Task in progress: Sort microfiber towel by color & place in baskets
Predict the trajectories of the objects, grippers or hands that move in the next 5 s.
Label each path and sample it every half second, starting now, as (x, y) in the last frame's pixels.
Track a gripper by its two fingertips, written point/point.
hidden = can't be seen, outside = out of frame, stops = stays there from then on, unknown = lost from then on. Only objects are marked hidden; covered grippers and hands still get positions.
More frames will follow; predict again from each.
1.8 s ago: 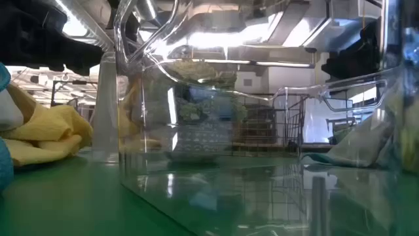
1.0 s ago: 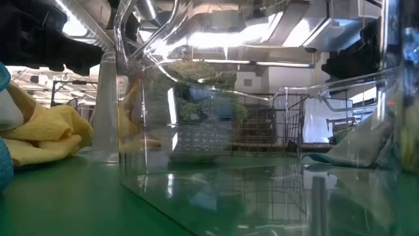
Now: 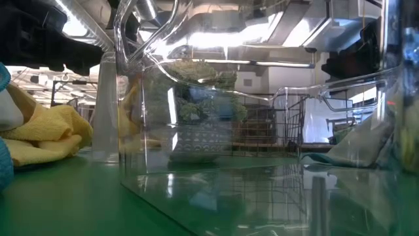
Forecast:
yellow microfiber towel: (47, 120) (47, 120) (47, 120) (47, 120) (47, 120) (47, 120) (47, 120) (46, 122) (44, 123) (54, 108) (85, 68)
robot's left gripper: (107, 56)/(99, 50) (108, 56)/(99, 50) (114, 64)/(113, 56) (112, 38)/(110, 30) (104, 47)/(96, 35) (92, 74)/(79, 64) (76, 101)/(60, 95) (69, 128)/(53, 126) (53, 129)/(52, 129) (81, 74)/(81, 74) (106, 22)/(106, 22)

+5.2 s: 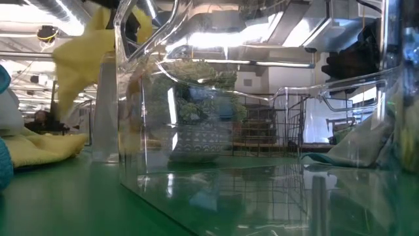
yellow microfiber towel: (97, 52) (111, 24) (123, 42) (127, 80) (131, 117) (134, 140) stops
robot's left gripper: (112, 8)/(112, 8) outside (139, 0)/(139, 0) (149, 36)/(149, 36) (138, 72)/(138, 72) (140, 84)/(140, 84) (138, 83)/(140, 84) (137, 80)/(138, 81) (131, 56)/(133, 53) (122, 62)/(123, 58) (127, 59)/(129, 54)
robot's right gripper: (328, 56)/(323, 64) (328, 56)/(323, 64) (328, 56)/(323, 64) (328, 56)/(323, 64) (328, 56)/(323, 64) (328, 56)/(323, 64) (331, 45)/(324, 54) (348, 4)/(339, 18) outside/(339, 6) outside outside

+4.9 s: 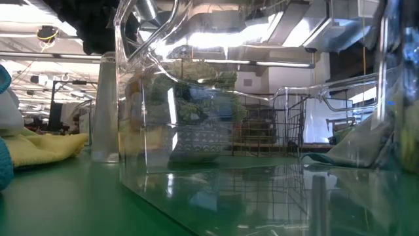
light green microfiber towel: (381, 130) (381, 130) (381, 130) (391, 114) (400, 98) (378, 70) (308, 23) (282, 29) (230, 77) (234, 121) (240, 124)
robot's right gripper: outside outside outside outside outside outside outside outside (236, 48)/(236, 48) (237, 85)/(237, 85) (240, 102)/(240, 102)

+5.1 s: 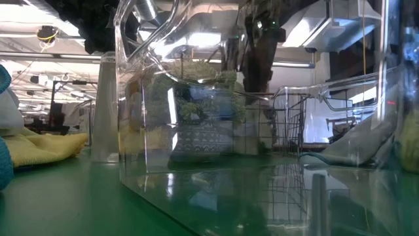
light green microfiber towel: (241, 125) (250, 132) stops
robot's left gripper: (128, 58)/(130, 53) (128, 58)/(130, 53) (128, 58)/(130, 53) (127, 55)/(127, 48) (101, 60)/(99, 49) (86, 58)/(83, 45) (73, 58)/(68, 45) (39, 65)/(27, 50) (12, 86)/outside outside outside
robot's right gripper: (244, 97)/(244, 97) (246, 105)/(246, 105) (247, 106)/(246, 106) (249, 104)/(248, 108) (246, 73)/(245, 79) (268, 52)/(265, 60) (300, 36)/(294, 47) (312, 32)/(304, 46) (309, 30)/(301, 44) (315, 34)/(306, 47) (317, 32)/(306, 44)

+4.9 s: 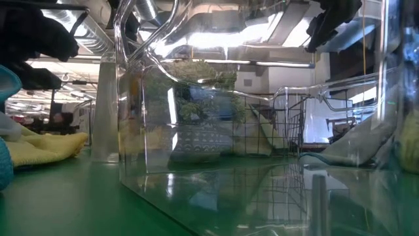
gray towel with teal trim: (7, 106) (4, 102) (42, 63) (70, 14) hidden hidden (309, 60) (282, 95) (279, 106) (278, 111) (279, 110)
robot's left gripper: outside outside outside outside outside outside outside outside outside (280, 2)/(281, 0) (277, 1)/outside
robot's right gripper: (318, 27)/(309, 41) (319, 55)/(309, 66) (316, 53)/(306, 64) stops

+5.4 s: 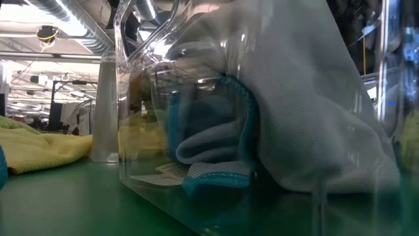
gray towel with teal trim: (280, 106) (280, 106) (280, 106) (280, 106) (280, 106) (280, 106) (280, 106) (280, 106) (280, 106) (279, 114) (278, 125)
gray towel with teal trim: (364, 141) (364, 141) (364, 141) (364, 141) (364, 141) (364, 141) (367, 141) (378, 105) hidden hidden (295, 82)
robot's right gripper: (317, 53)/(307, 64) (327, 52)/(315, 65) (368, 44)/(351, 65) outside/(405, 74) outside outside outside (417, 47)/(416, 48) outside outside outside

